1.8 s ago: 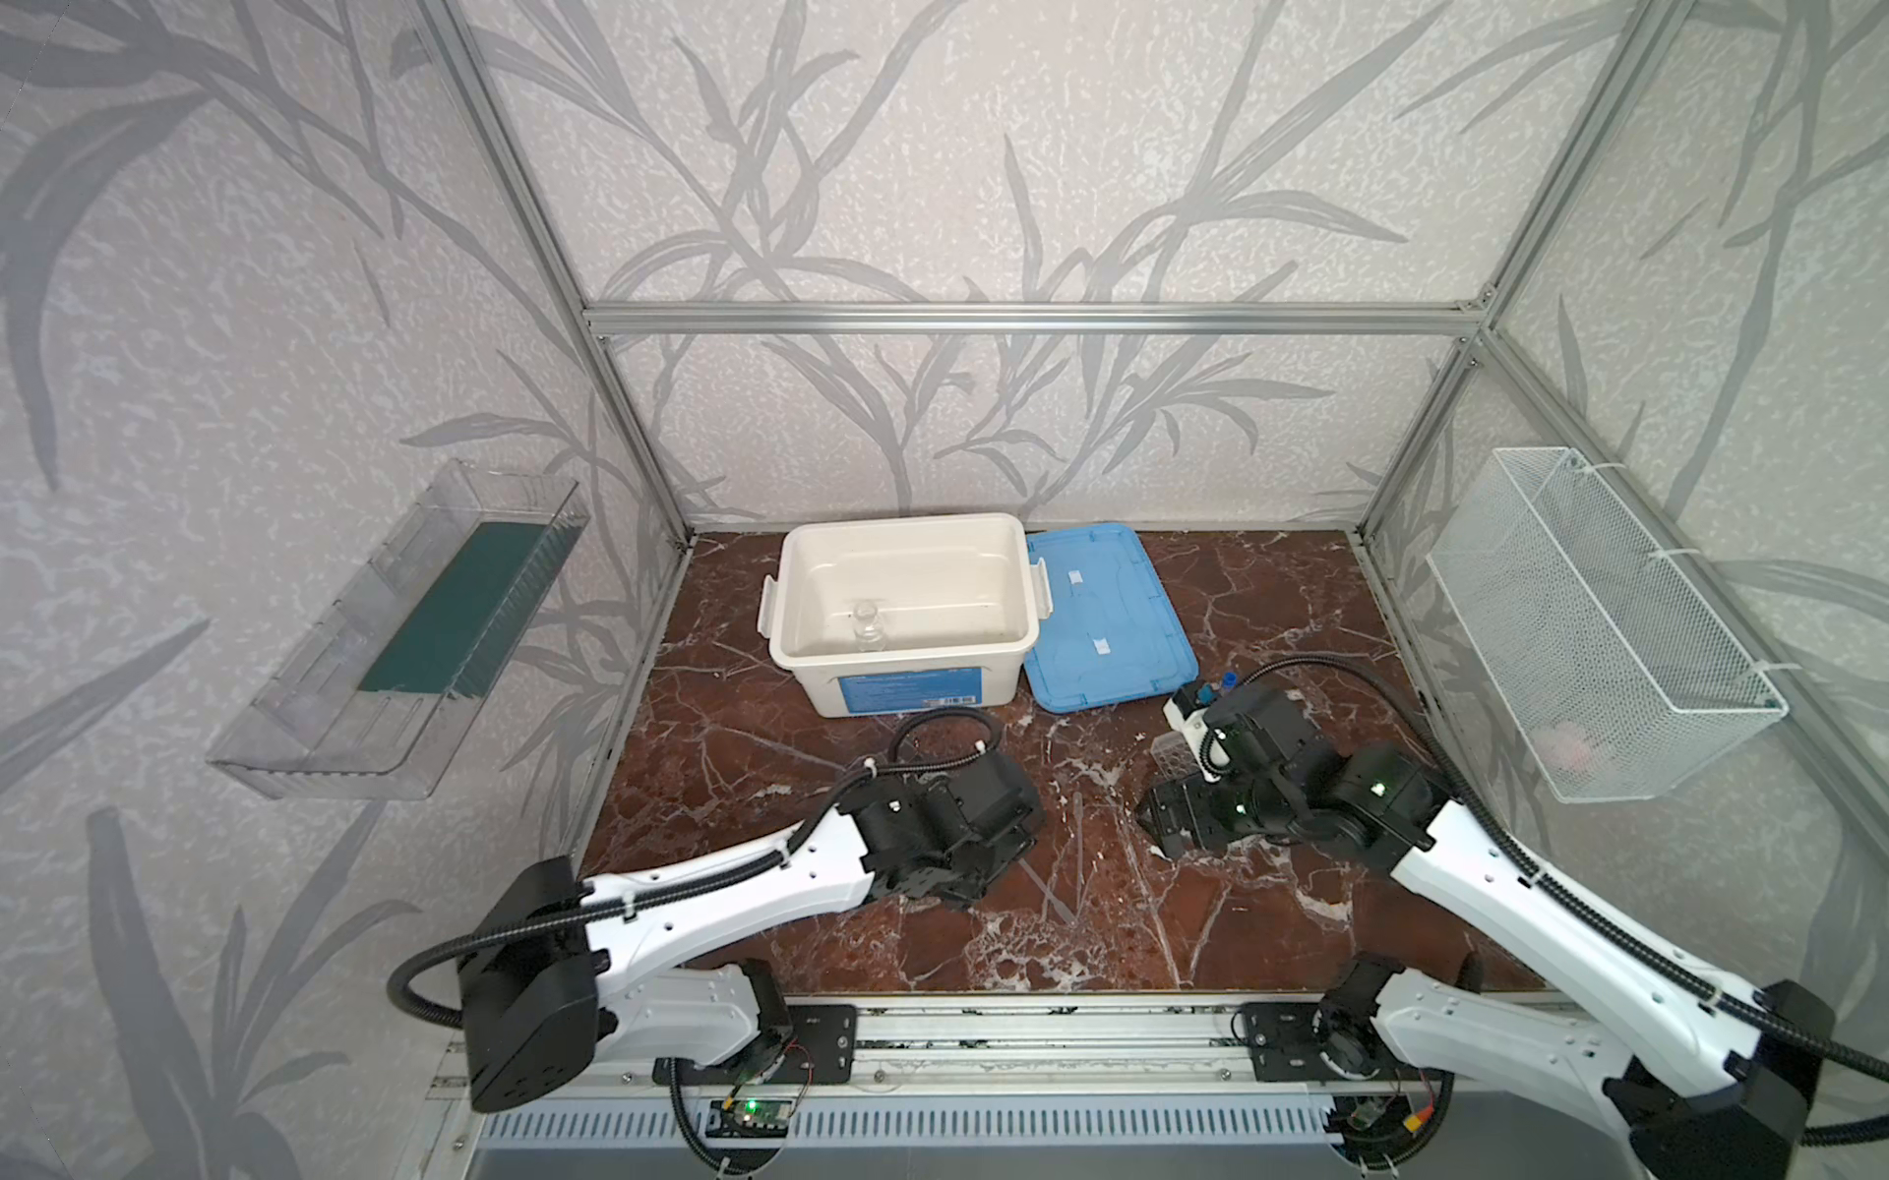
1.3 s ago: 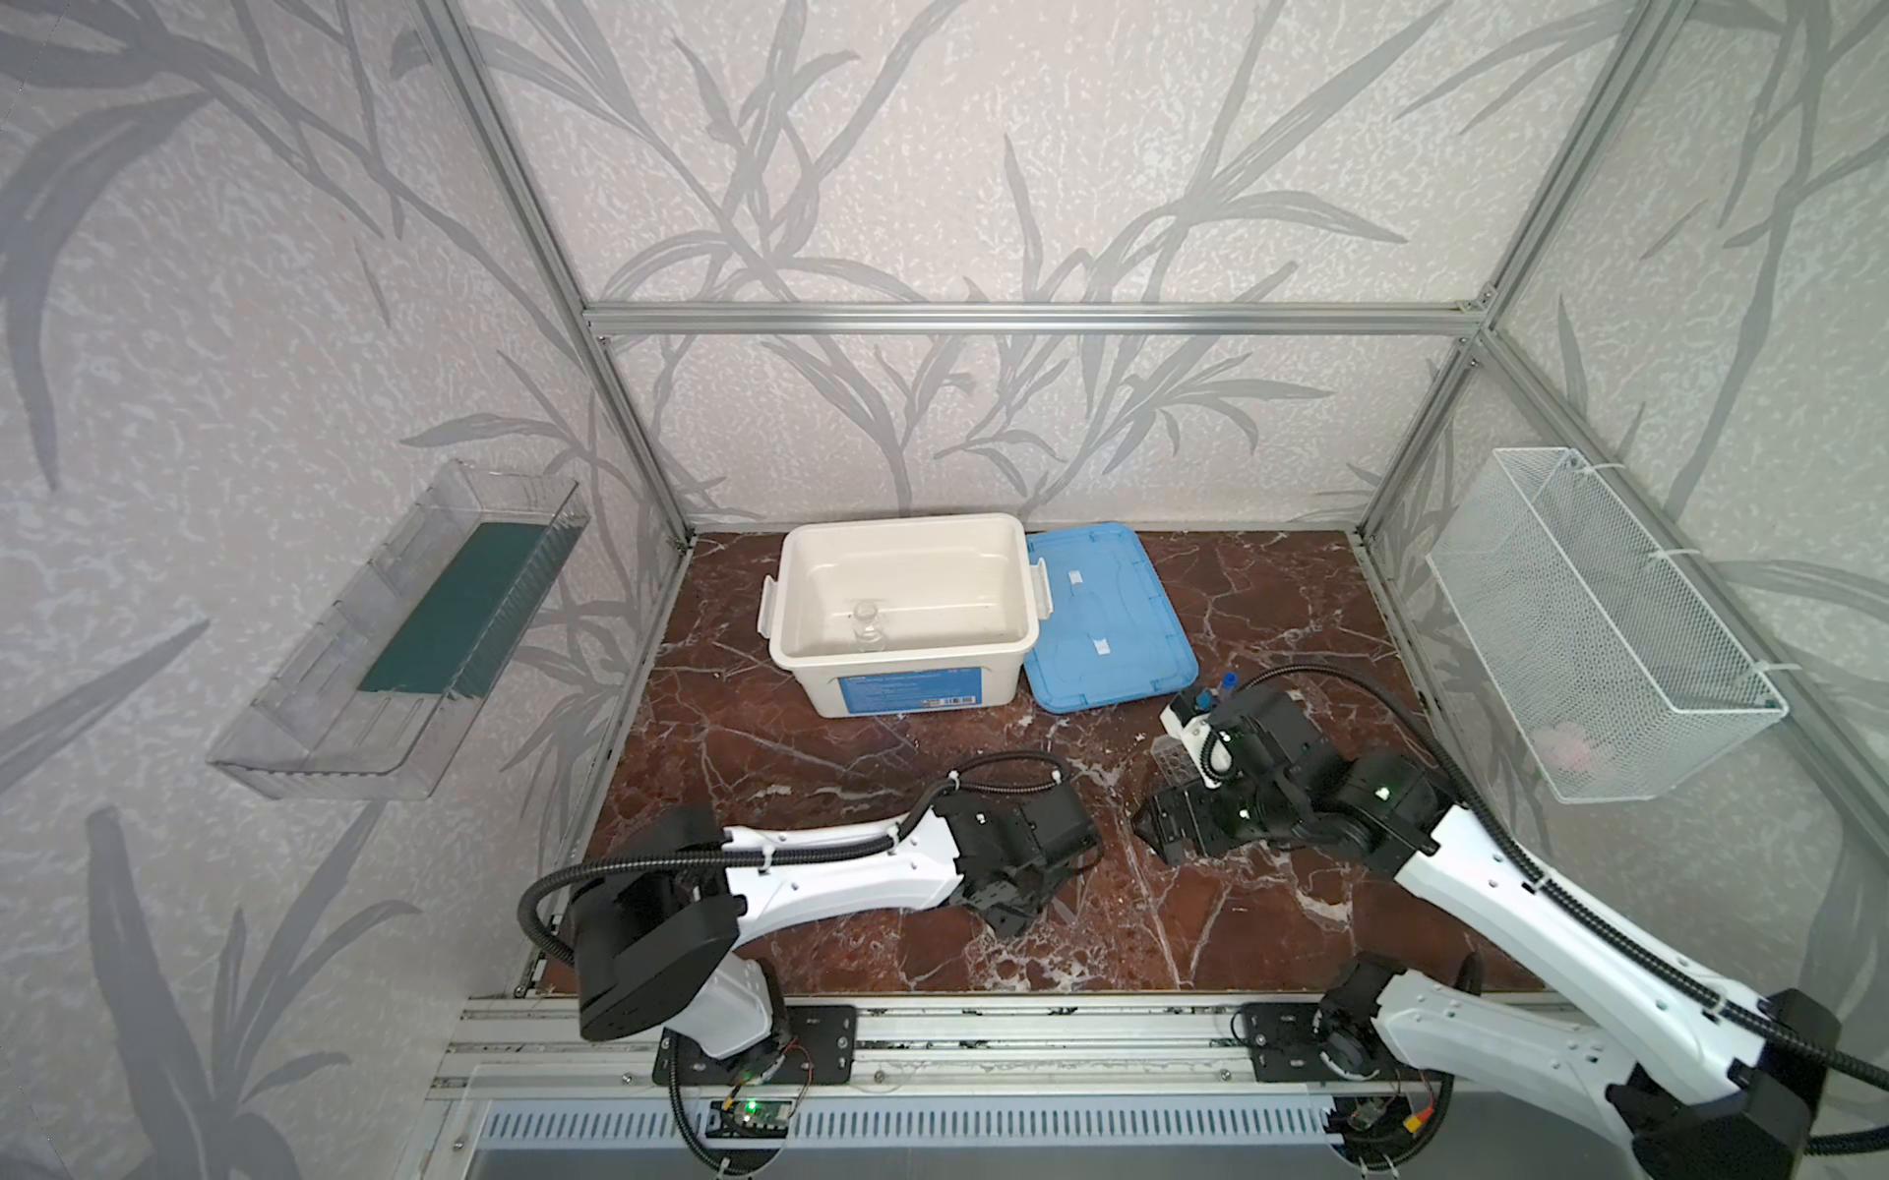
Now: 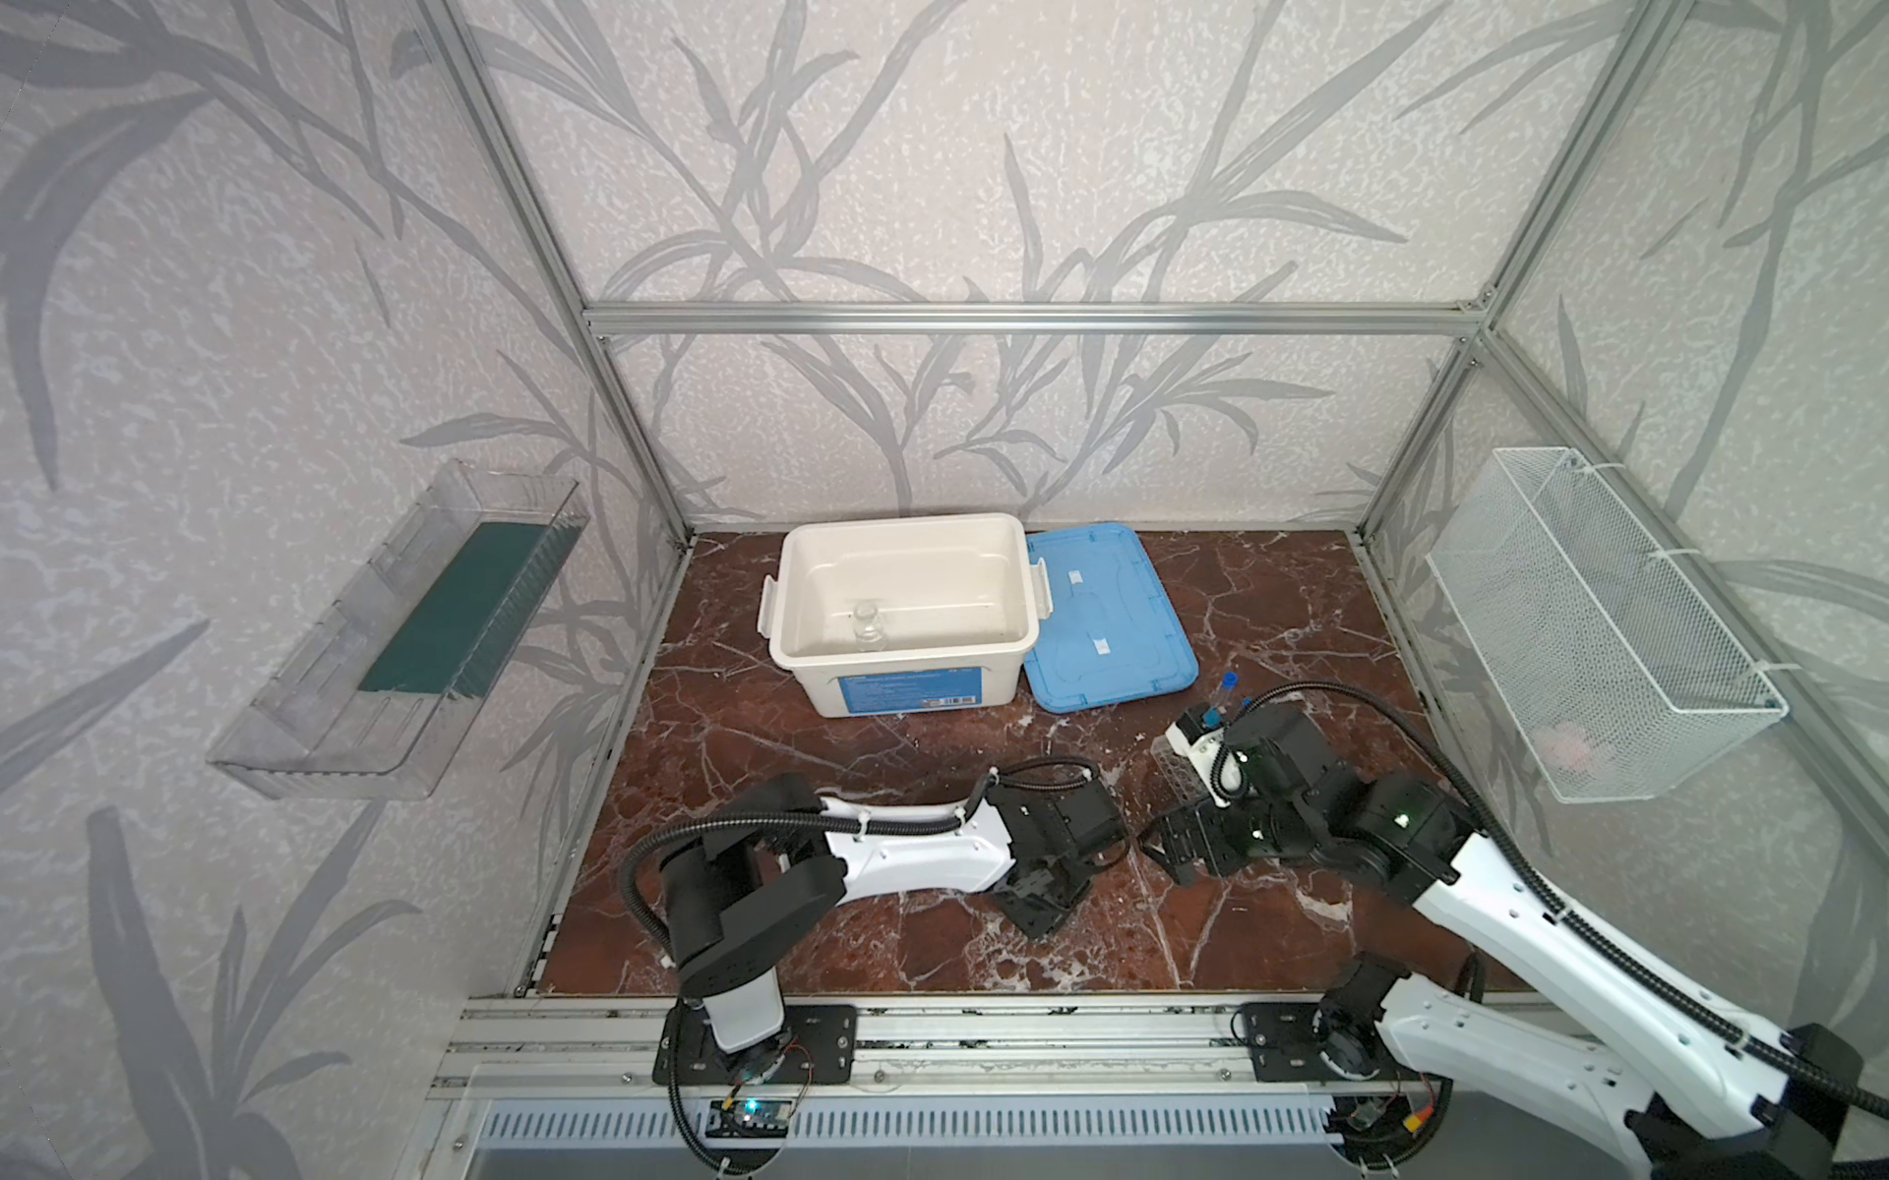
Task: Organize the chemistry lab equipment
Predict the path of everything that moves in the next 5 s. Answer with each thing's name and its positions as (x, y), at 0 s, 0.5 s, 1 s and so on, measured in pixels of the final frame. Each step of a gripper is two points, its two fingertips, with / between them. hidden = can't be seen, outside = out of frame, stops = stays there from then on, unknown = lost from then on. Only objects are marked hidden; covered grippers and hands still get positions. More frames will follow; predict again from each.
robot's left gripper: (1055, 919)/(1070, 902) (1056, 917)/(1063, 908) (1030, 886)/(1035, 881) (993, 763)/(999, 759) (951, 643)/(953, 642) (967, 588)/(968, 588) (989, 604)/(990, 604) (999, 641)/(1002, 641) (994, 654)/(1007, 651) (978, 660)/(1010, 652) (954, 607)/(1019, 592)
robot's right gripper: (1141, 845)/(1205, 814) (1142, 842)/(1208, 812) (1143, 831)/(1209, 802) (1102, 747)/(1164, 723) (1039, 654)/(1099, 643) (1004, 602)/(1060, 597) (999, 618)/(1055, 605) (996, 614)/(1054, 600) (996, 618)/(1054, 606) (998, 622)/(1057, 611) (1012, 615)/(1074, 601)

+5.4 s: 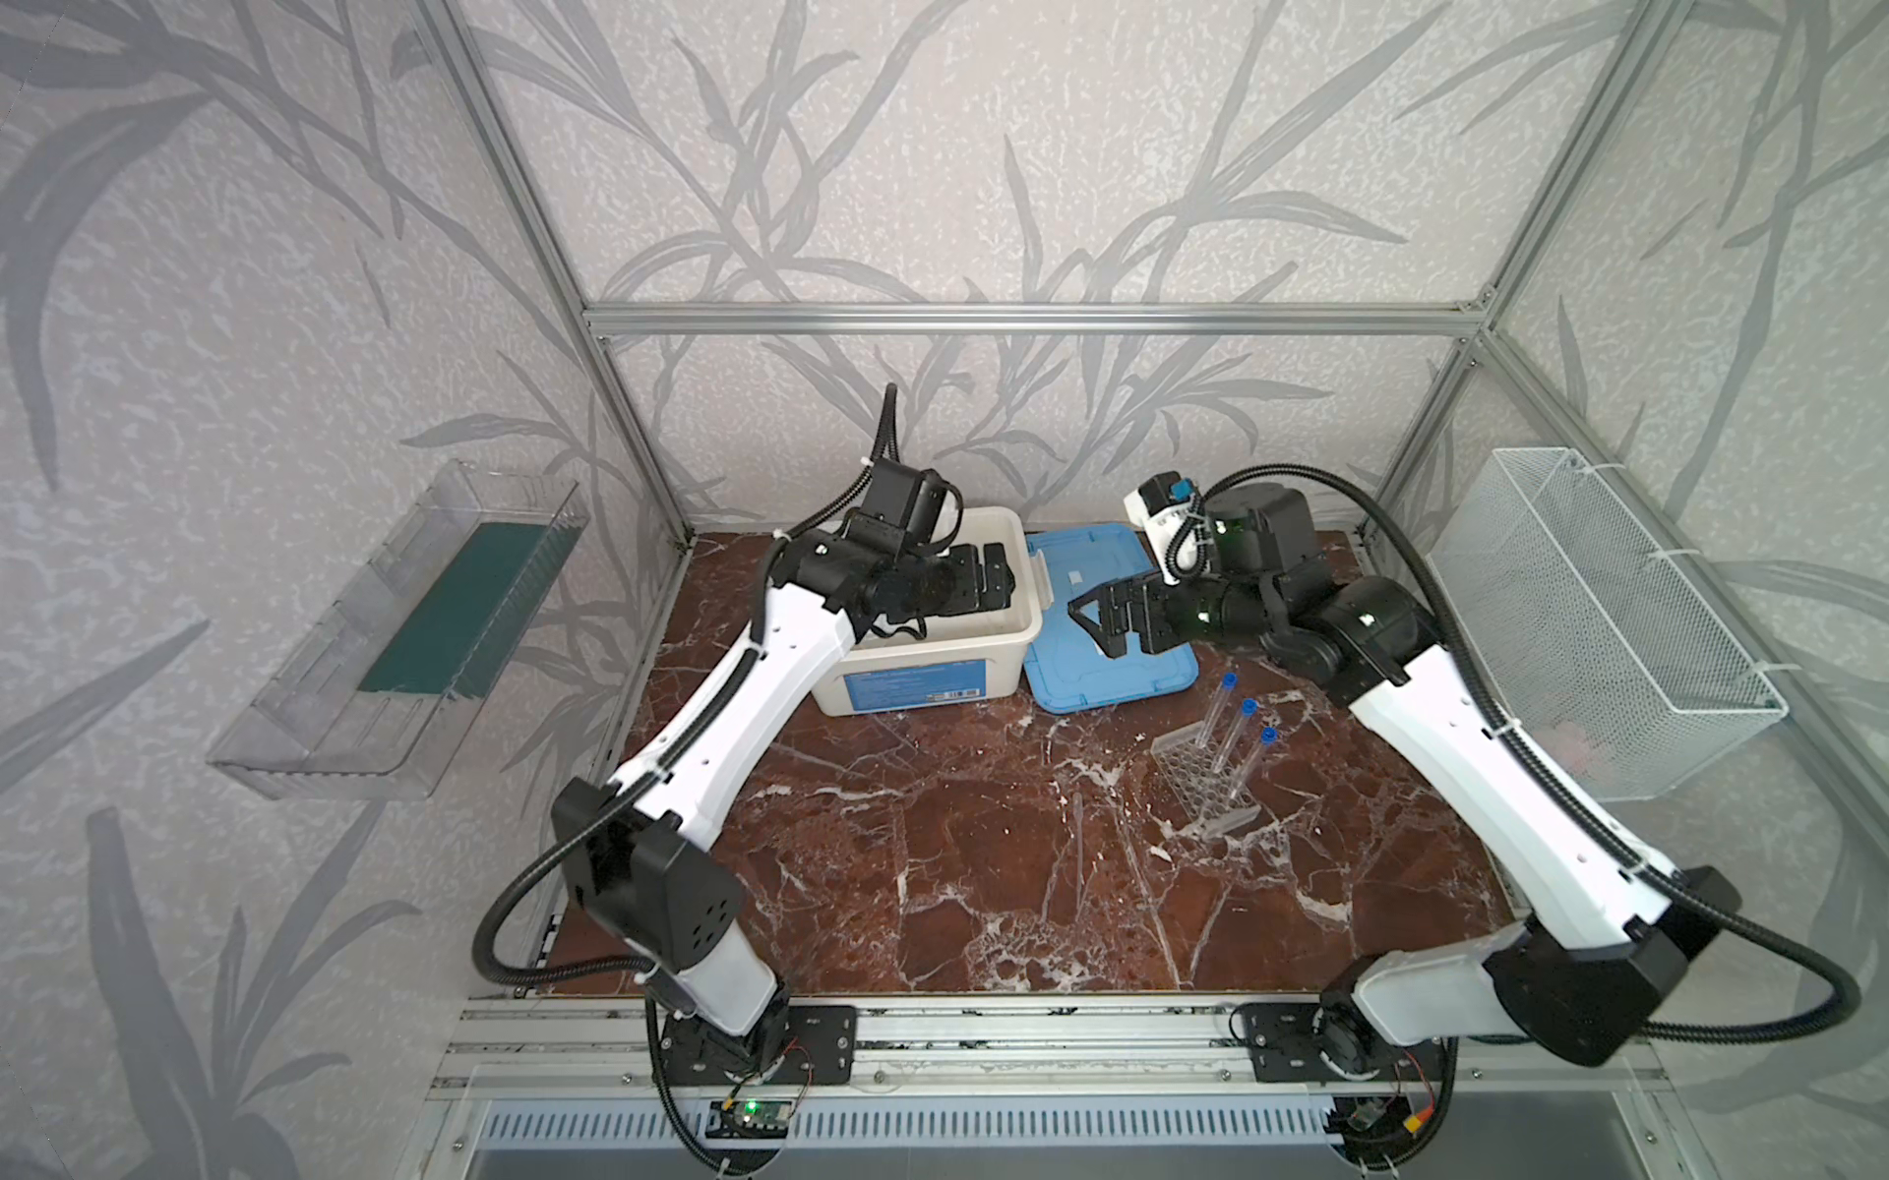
robot's left gripper: (941, 594)/(1015, 584) (990, 755)/(1069, 765) (1042, 807)/(1090, 808) (1065, 798)/(1100, 798) (1070, 802)/(1083, 801) (1072, 802)/(1074, 802) (1055, 732)/(1057, 732) (983, 607)/(985, 606) (973, 531)/(976, 531) (985, 555)/(987, 554) (995, 585)/(997, 584)
robot's right gripper: (1071, 608)/(1139, 586) (1116, 726)/(1183, 706) (1150, 771)/(1216, 746) (1147, 821)/(1205, 791) (1156, 826)/(1214, 796) (1151, 819)/(1210, 793) (1131, 773)/(1189, 758) (1071, 665)/(1127, 663) (1026, 603)/(1085, 602) (1004, 583)/(1064, 578) (1014, 592)/(1073, 582)

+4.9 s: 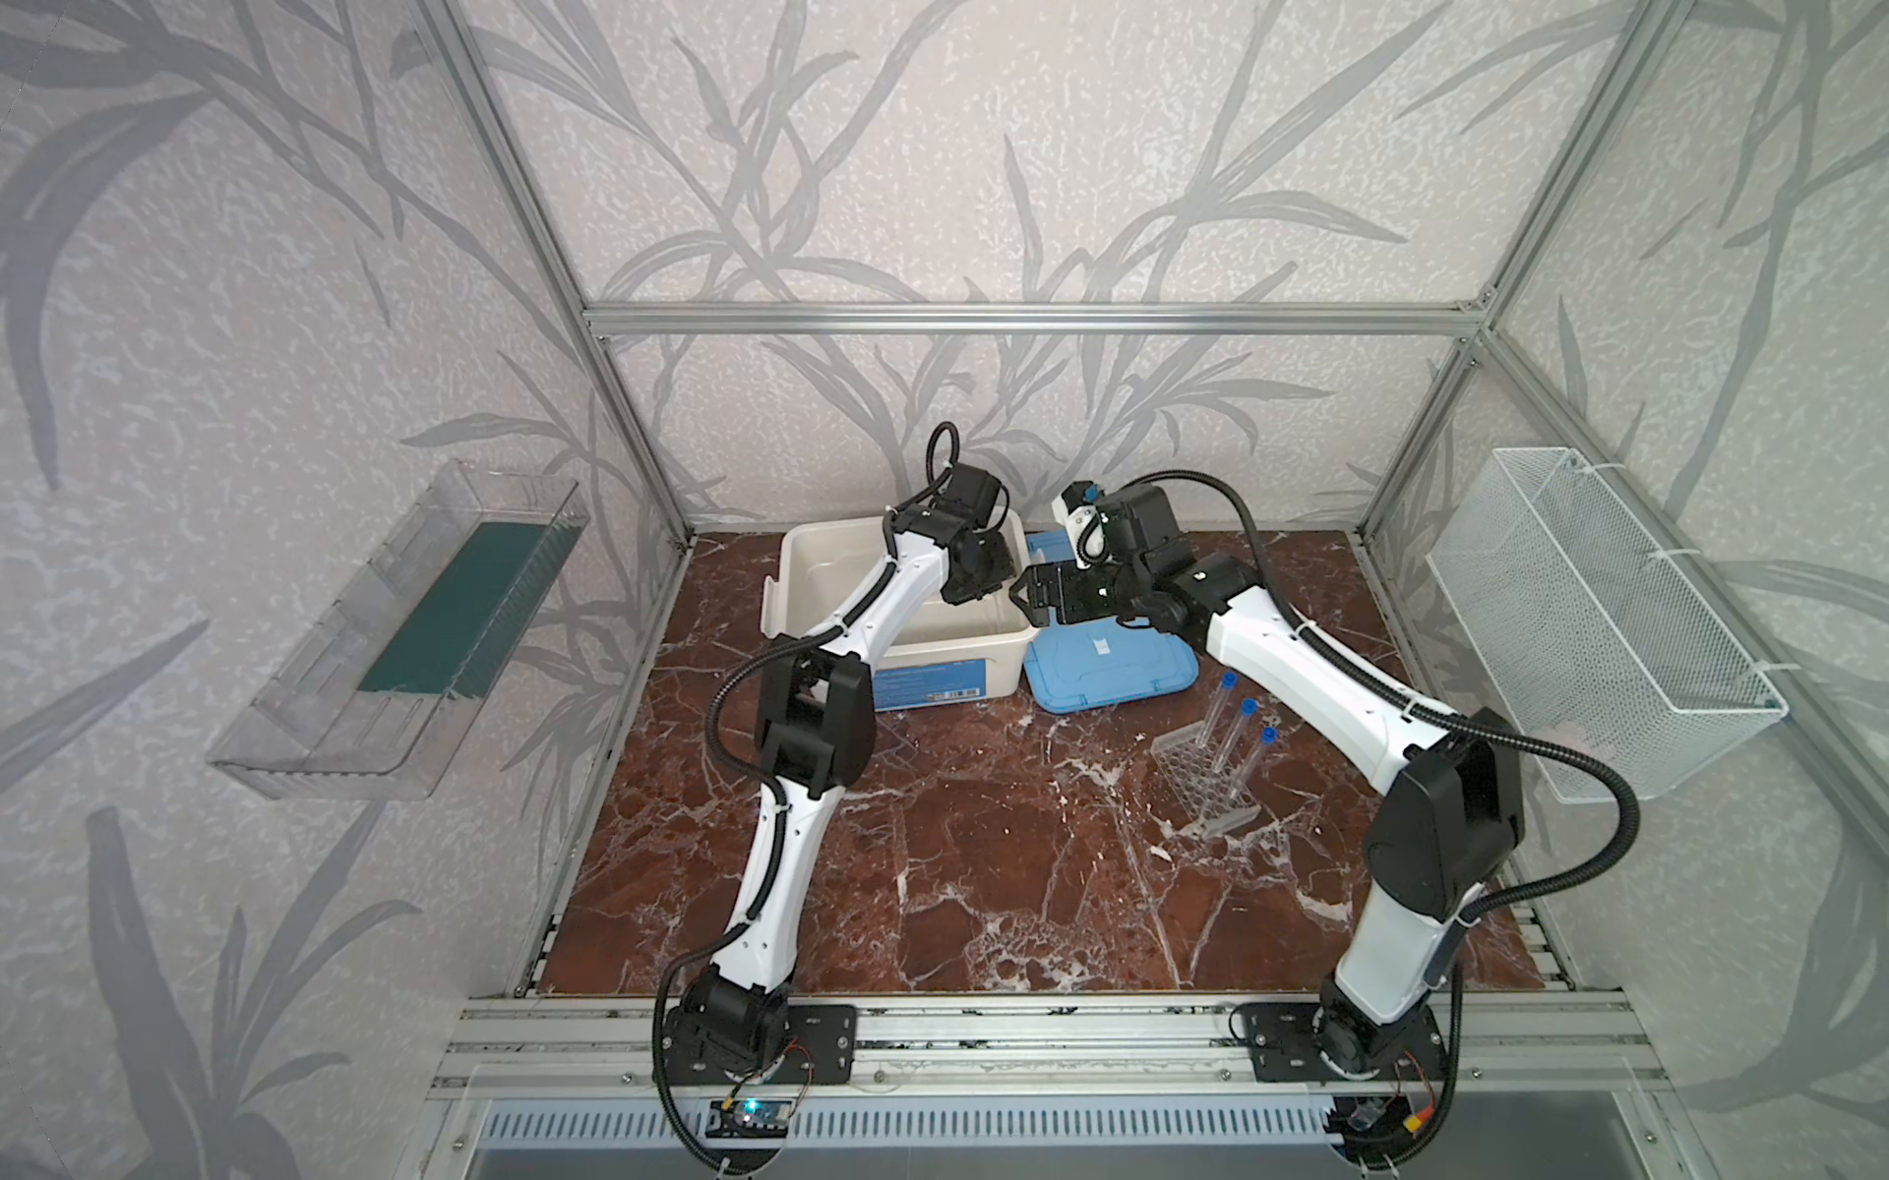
blue plastic lid: (1104, 617) (1104, 617) (1104, 617) (1104, 617) (1104, 617) (1106, 615) (1107, 614) (1107, 614) (1113, 605) (1140, 583) (1174, 538)
robot's left gripper: (994, 581)/(996, 580) (993, 612)/(1005, 608) (974, 620)/(1013, 604) (942, 576)/(1006, 550) (969, 628)/(1037, 609) (1033, 688)/(1097, 673) (1034, 706)/(1098, 691) stops
robot's right gripper: (1012, 592)/(1072, 583) (1014, 592)/(1073, 581) (1019, 589)/(1080, 578) (1084, 567)/(1149, 565) (1152, 581)/(1216, 586) (1173, 626)/(1207, 628) (1181, 648)/(1198, 648) (1184, 658)/(1190, 657) (1195, 645)/(1198, 645) (1234, 613)/(1237, 613) (1266, 584)/(1269, 584)

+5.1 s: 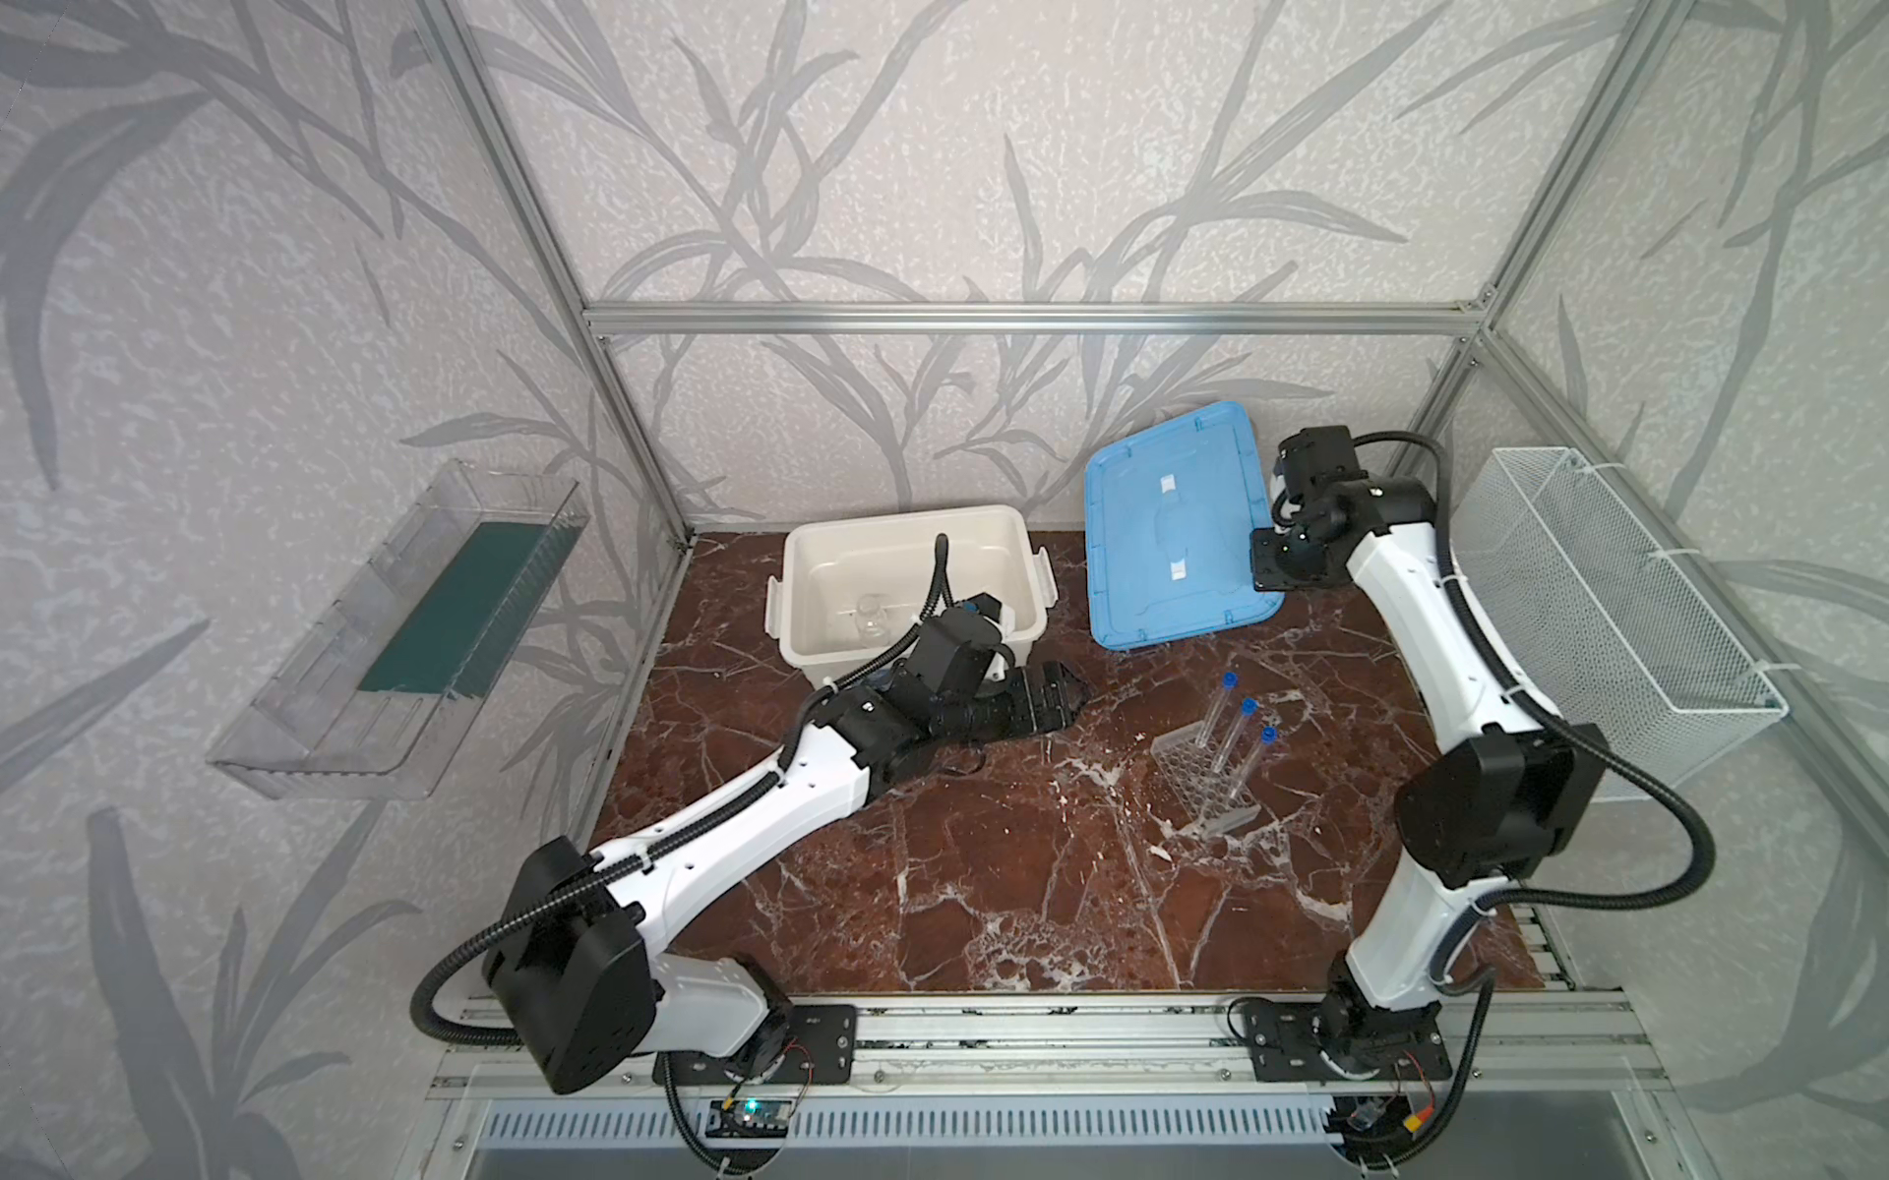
blue plastic lid: (1181, 528) (1225, 490) (1190, 525) (1172, 515) (1116, 506) (1021, 476) (977, 537) (974, 587) (960, 605) (950, 609) (937, 596)
robot's left gripper: (1023, 708)/(1088, 692) (1040, 652)/(1102, 650) (1061, 619)/(1114, 622) (1073, 620)/(1084, 620) (1002, 577)/(1014, 581) (918, 566)/(928, 575) (911, 593)/(918, 602) (916, 634)/(922, 643) (918, 646)/(941, 667) (906, 682)/(953, 704) (867, 690)/(920, 701)
robot's right gripper: (1279, 573)/(1283, 573) (1341, 575)/(1345, 575) (1305, 631)/(1308, 632) (1263, 641)/(1266, 641) (1177, 572)/(1238, 593) (1177, 372)/(1223, 406) (1082, 466)/(1134, 501) (1070, 512)/(1093, 534) (1069, 541)/(1085, 561) (1066, 558)/(1082, 577) (1059, 576)/(1075, 594)

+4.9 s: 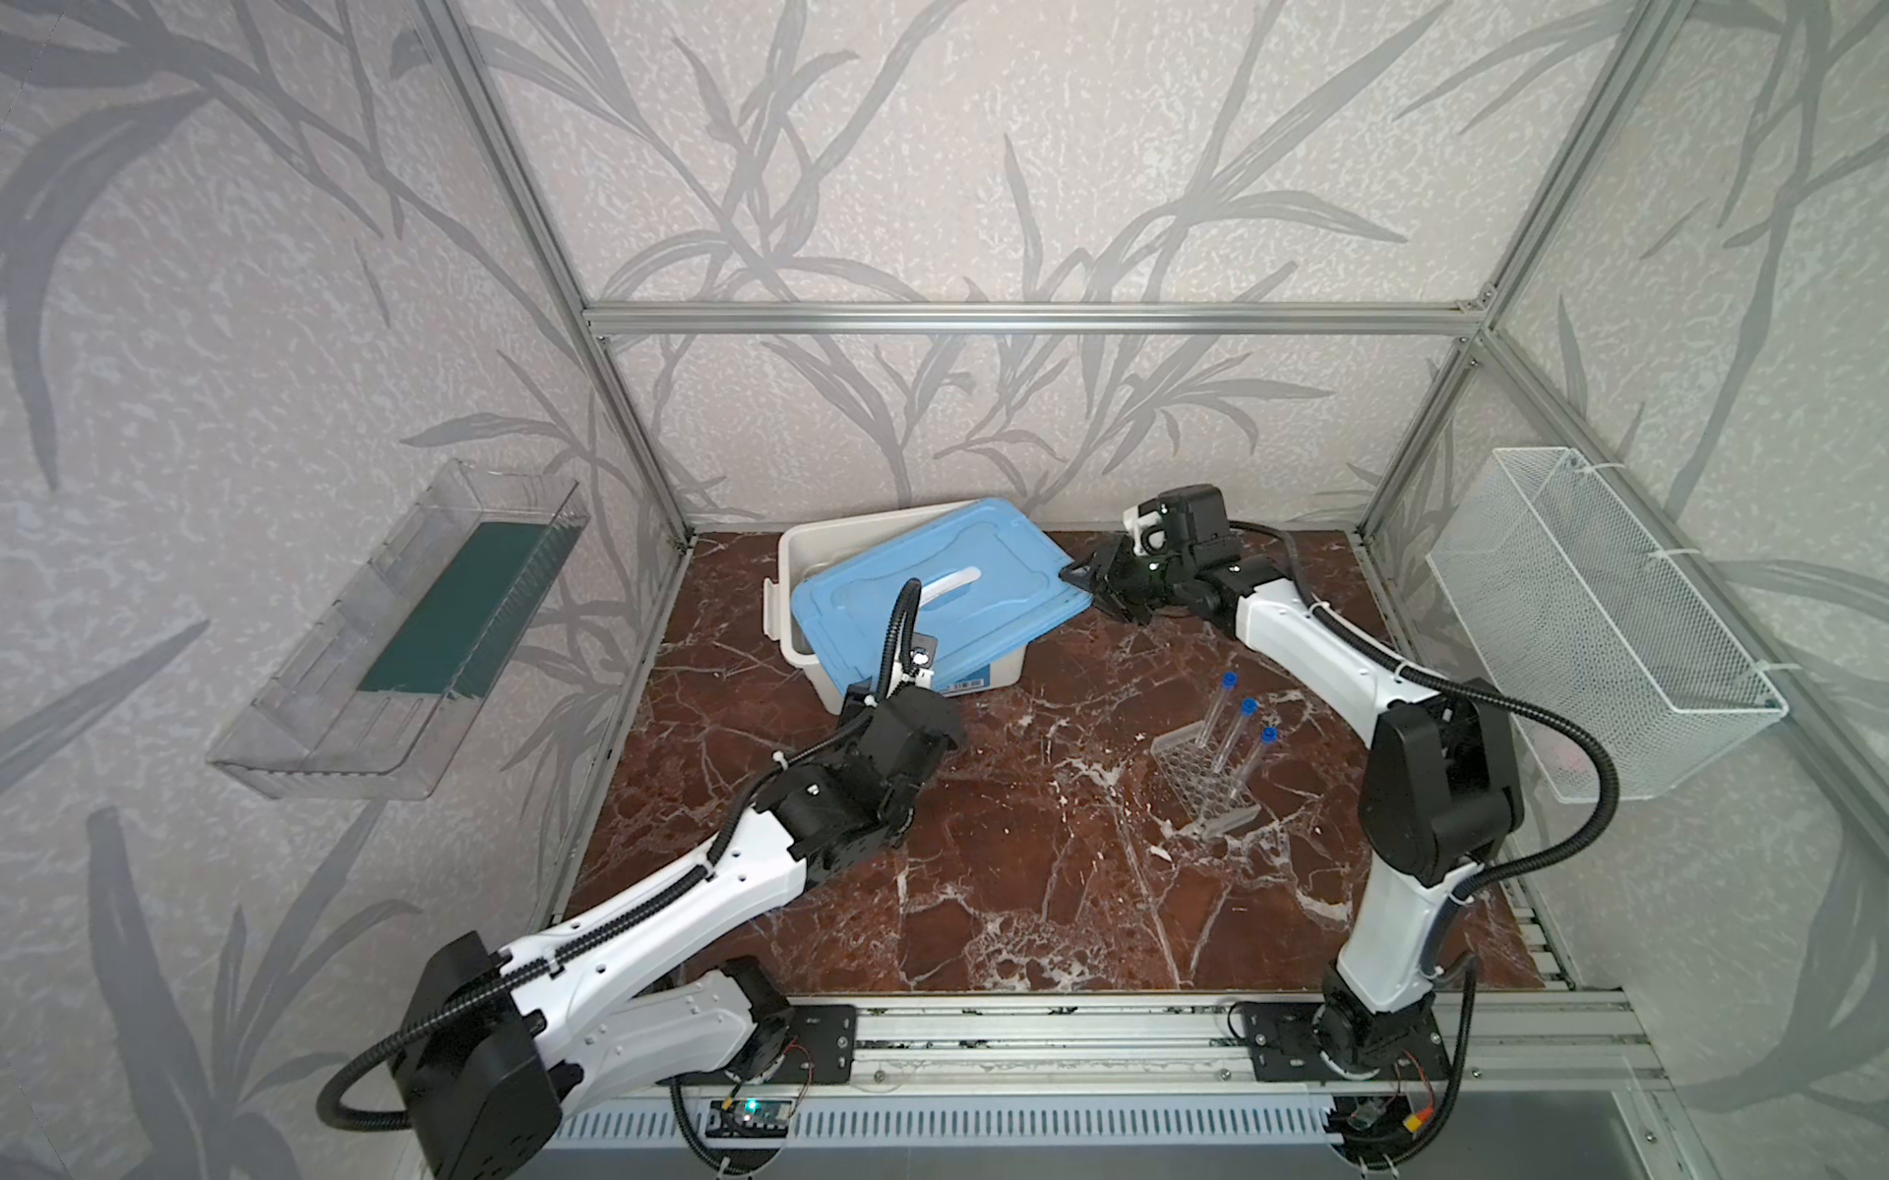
robot's left gripper: (873, 685)/(925, 698) (846, 685)/(903, 693) (805, 665)/(866, 663) (779, 626)/(844, 616) (749, 611)/(807, 591) (757, 604)/(802, 589) (748, 609)/(808, 581) (787, 600)/(827, 580) (815, 586)/(841, 584) stops
robot's right gripper: (1061, 572)/(1078, 590) (1046, 585)/(1064, 603) (1022, 591)/(1041, 608) (1022, 589)/(1045, 607) (1017, 585)/(1045, 601) (1003, 589)/(1034, 601) (1016, 599)/(1048, 608) (1020, 603)/(1050, 611) (1026, 604)/(1055, 613) (1039, 580)/(1092, 602) (1013, 578)/(1054, 599)

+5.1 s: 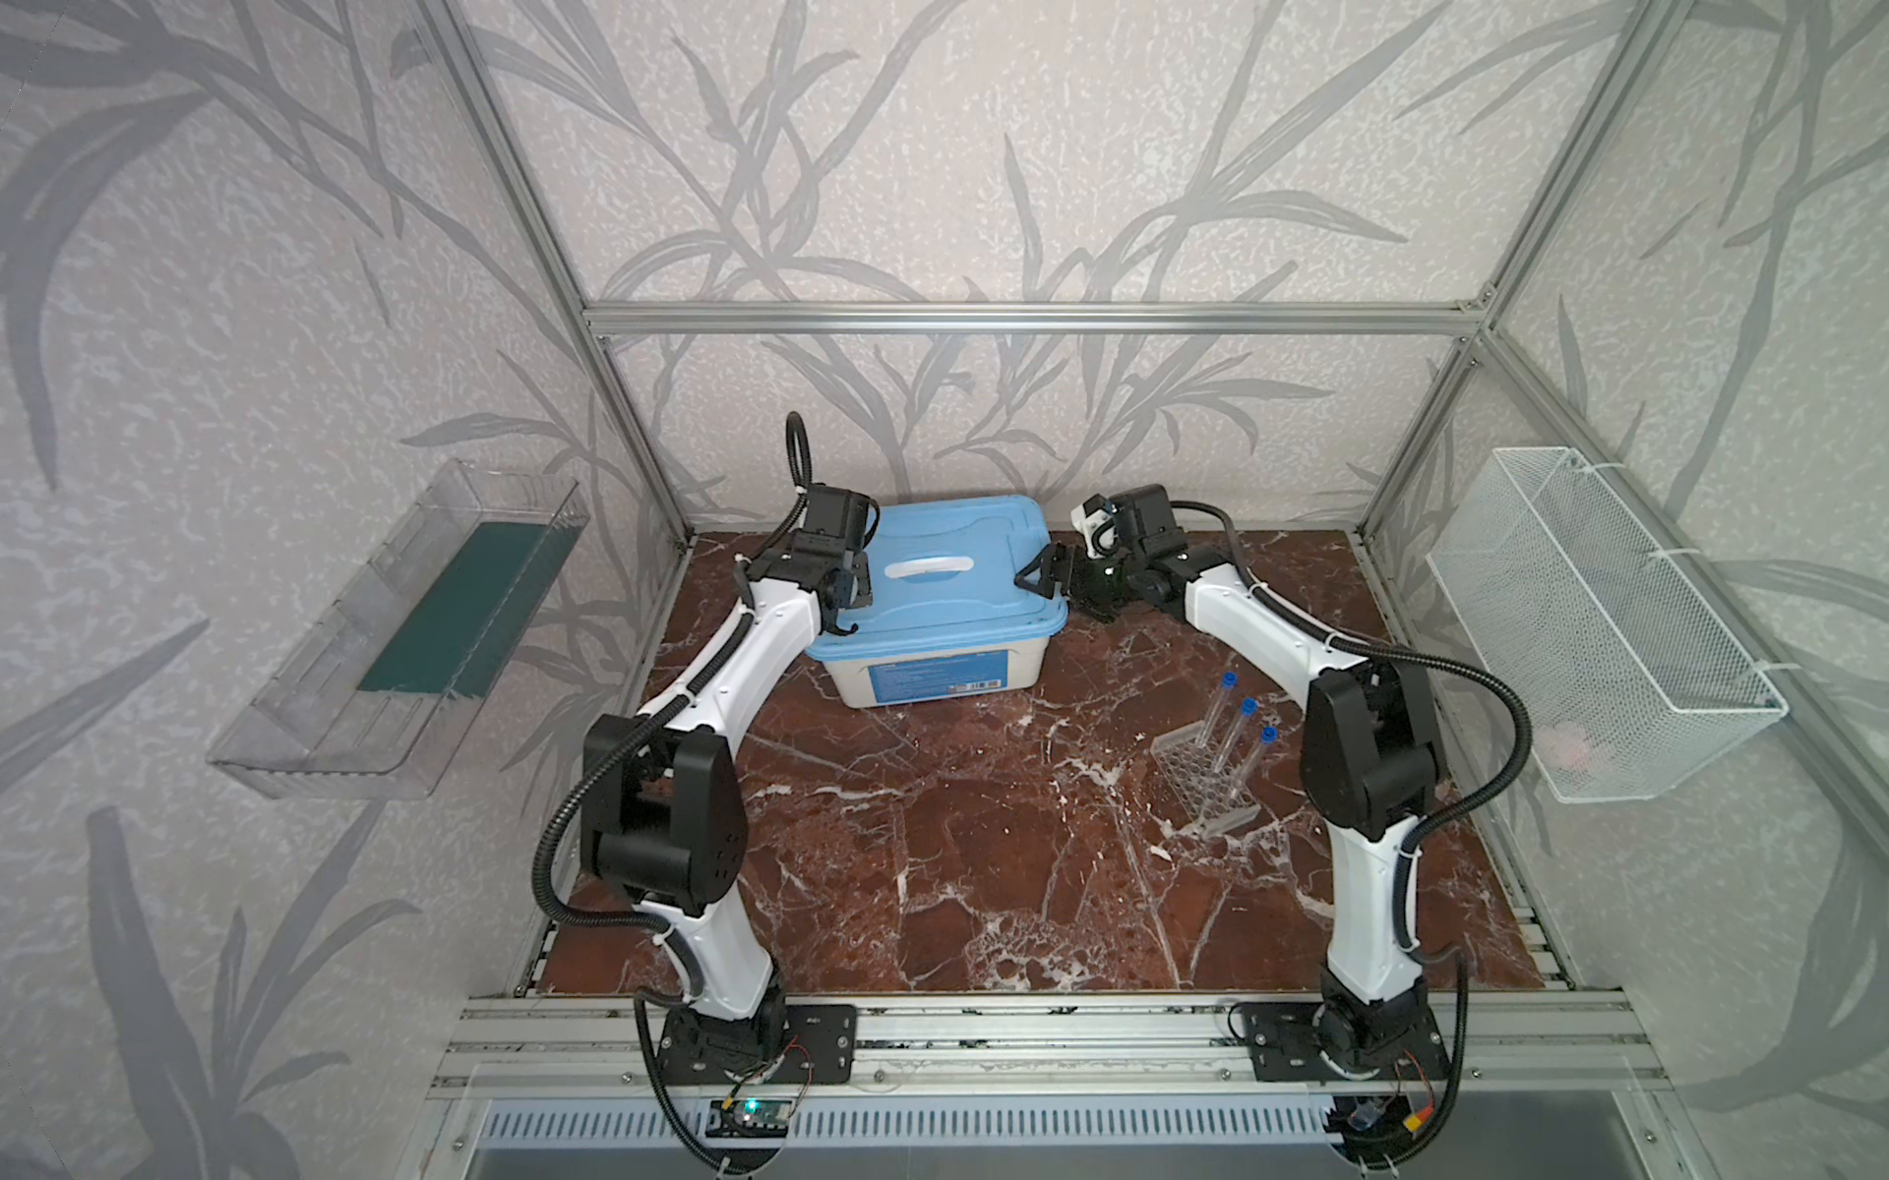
robot's left gripper: (815, 586)/(841, 582) (819, 586)/(845, 583) (822, 584)/(867, 576) (765, 568)/(840, 546) (759, 671)/(837, 648) (757, 738)/(829, 709) (713, 725)/(790, 702) (727, 699)/(801, 684) (739, 695)/(811, 683) stops
robot's right gripper: (1014, 581)/(1055, 599) (1014, 592)/(1057, 589) (1006, 597)/(1067, 589) (1072, 560)/(1145, 556) (1257, 651)/(1334, 673) (1304, 717)/(1353, 740) (1290, 713)/(1350, 735) (1281, 702)/(1339, 721) (1248, 692)/(1313, 702) (1227, 688)/(1298, 688) (1222, 691)/(1294, 688)

